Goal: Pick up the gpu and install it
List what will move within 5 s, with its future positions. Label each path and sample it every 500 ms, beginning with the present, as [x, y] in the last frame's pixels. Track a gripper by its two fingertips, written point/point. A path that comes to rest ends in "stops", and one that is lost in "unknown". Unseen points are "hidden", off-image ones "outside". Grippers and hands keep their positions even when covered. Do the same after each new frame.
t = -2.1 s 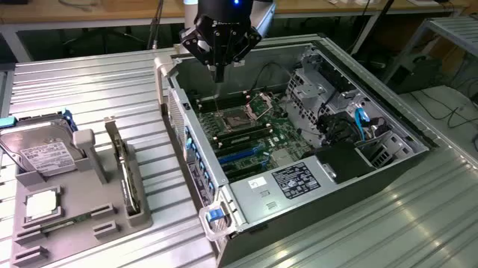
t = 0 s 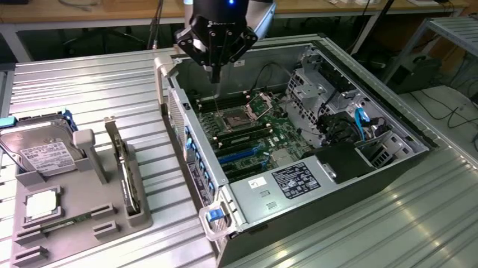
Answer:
gripper: [214, 80]/[214, 80] [213, 80]/[213, 80] [212, 80]/[212, 80] [212, 80]/[211, 80] [211, 80]/[210, 80] [209, 80]/[209, 80] [208, 81]/[208, 81] [207, 81]/[207, 81] stops

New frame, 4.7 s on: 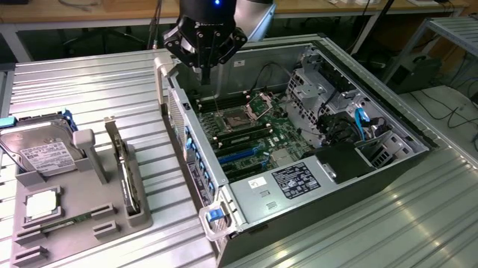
gripper: [205, 81]/[204, 81] [204, 81]/[203, 81] [203, 82]/[202, 82] [201, 82]/[201, 82] [200, 82]/[200, 82] [199, 82]/[199, 82] [198, 82]/[198, 83] [197, 83]/[197, 83] stops

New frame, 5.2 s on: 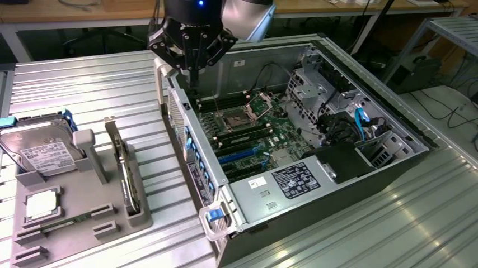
gripper: [193, 83]/[193, 84] [192, 84]/[192, 84] [191, 84]/[191, 84] [190, 84]/[190, 84] [189, 84]/[189, 85] [188, 85]/[187, 85] [187, 85]/[186, 85] [186, 85]/[185, 85] stops

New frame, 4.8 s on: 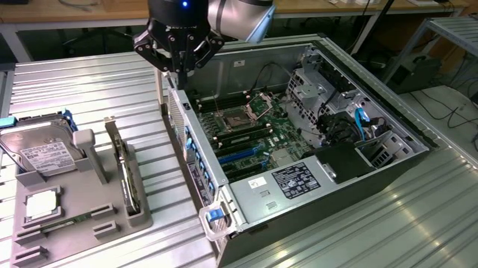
gripper: [183, 86]/[182, 86] [181, 86]/[181, 86] [180, 86]/[180, 87] [179, 87]/[179, 87] [178, 87]/[177, 87] [176, 87]/[176, 87] [175, 88]/[175, 88] [174, 88]/[174, 88] stops

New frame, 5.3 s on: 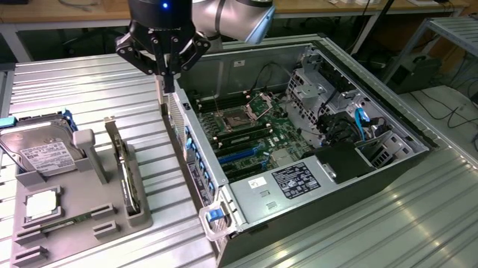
gripper: [170, 89]/[169, 89] [169, 89]/[168, 89] [167, 90]/[167, 90] [166, 90]/[165, 90] [165, 90]/[164, 90] [163, 90]/[163, 91] [162, 91]/[161, 91] [160, 91]/[160, 91] [159, 91]/[159, 92] stops

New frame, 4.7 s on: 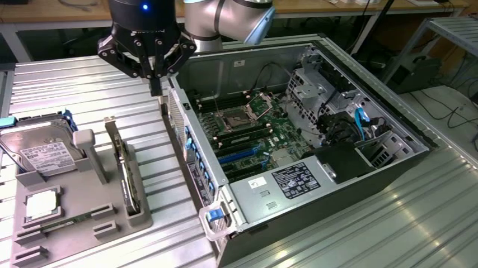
gripper: [157, 92]/[157, 92] [155, 92]/[155, 92] [154, 93]/[154, 93] [153, 93]/[153, 93] [152, 93]/[151, 93] [150, 93]/[150, 93] [148, 94]/[148, 94] [146, 94]/[146, 94] [145, 95]/[144, 95] [143, 95]/[143, 95] [141, 95]/[141, 95]

